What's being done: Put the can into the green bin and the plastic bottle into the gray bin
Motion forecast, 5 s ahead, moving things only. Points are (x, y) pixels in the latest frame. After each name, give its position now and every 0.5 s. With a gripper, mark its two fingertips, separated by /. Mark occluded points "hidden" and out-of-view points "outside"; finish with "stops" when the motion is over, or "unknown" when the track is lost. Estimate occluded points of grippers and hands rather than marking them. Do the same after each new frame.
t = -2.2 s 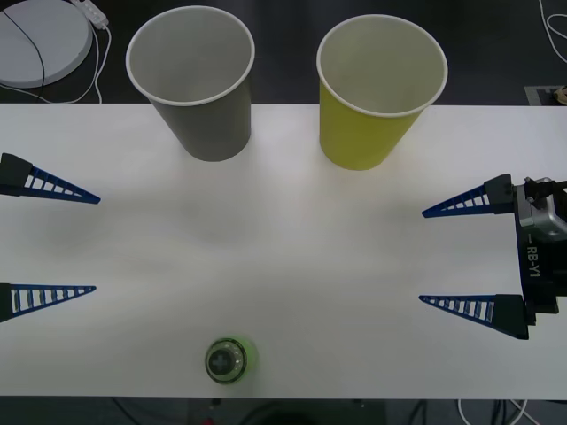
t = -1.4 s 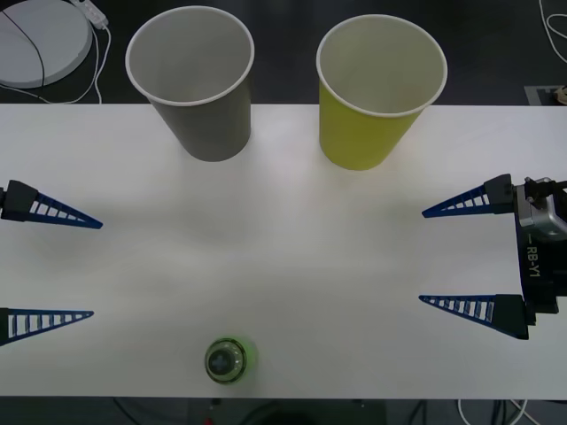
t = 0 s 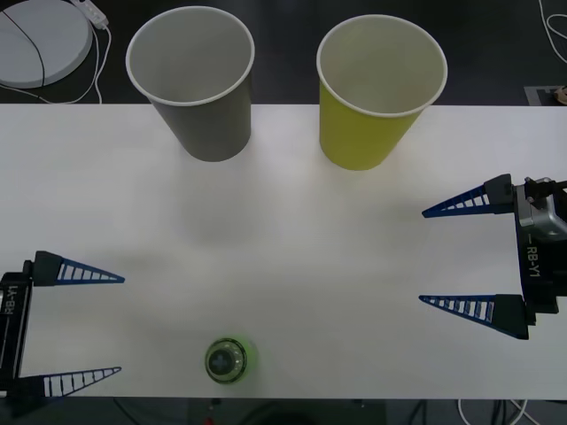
green plastic bottle with black cap: (230, 359) (230, 359) (230, 359) (230, 359) (230, 359) (230, 359) (230, 359) (230, 359) (231, 359) (230, 358) (222, 346)
robot's left gripper: (119, 367)/(124, 284) (143, 390)/(146, 310) (156, 411)/(159, 332) (183, 400)/(182, 325) (214, 384)/(206, 313) (238, 390)/(226, 320) (249, 390)/(237, 320) (258, 389)/(244, 319) (256, 371)/(250, 342) (254, 364)/(250, 345) (248, 351)/(244, 333)

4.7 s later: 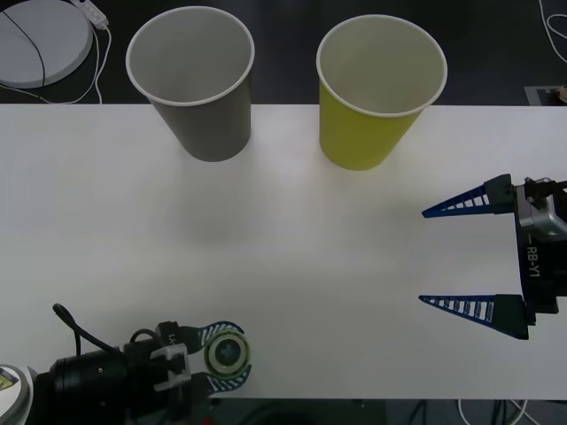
green plastic bottle with black cap: (228, 354) (216, 339) (194, 322) (164, 301) (139, 282) (116, 266) (91, 256) (68, 221) (45, 186) (39, 167) (26, 141)
robot's left gripper: (251, 359)/(247, 341) (243, 343)/(238, 325) (220, 327)/(212, 310) (190, 291)/(180, 278) (165, 270)/(152, 259) (141, 254)/(128, 243) (119, 244)/(106, 233) (95, 215)/(81, 205) (72, 173)/(57, 164) (71, 157)/(55, 148) (59, 132)/(45, 123)

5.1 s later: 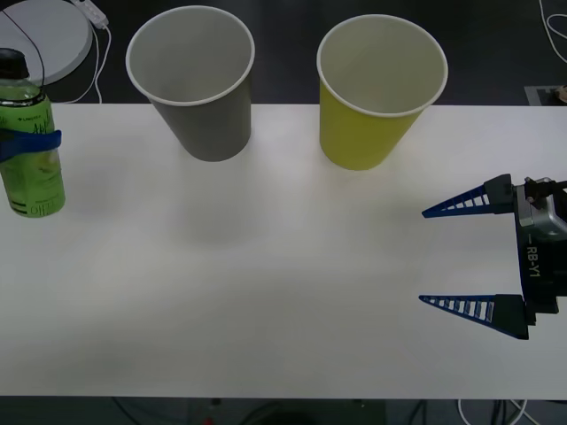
green plastic bottle with black cap: (24, 137) (19, 105) (15, 73) (29, 46) (59, 25) (91, 10) (122, 3) (146, 4) (165, 9) (183, 27) (196, 75)
robot's left gripper: (57, 130)/(43, 121) (36, 101)/(22, 91) (40, 70)/(26, 59) (65, 40)/(52, 28) (101, 18)/(89, 6) outside outside outside outside outside outside

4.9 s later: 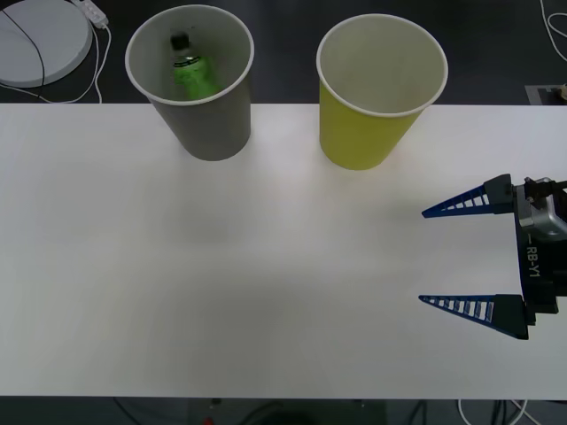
robot's left gripper: outside outside (205, 14)/outside (175, 39)/outside (163, 78)/(123, 29) (170, 130)/(135, 76) (171, 190)/(146, 125) (155, 232)/(145, 159) (117, 261)/(121, 180) (102, 280)/(109, 197) (98, 284)/(106, 199)

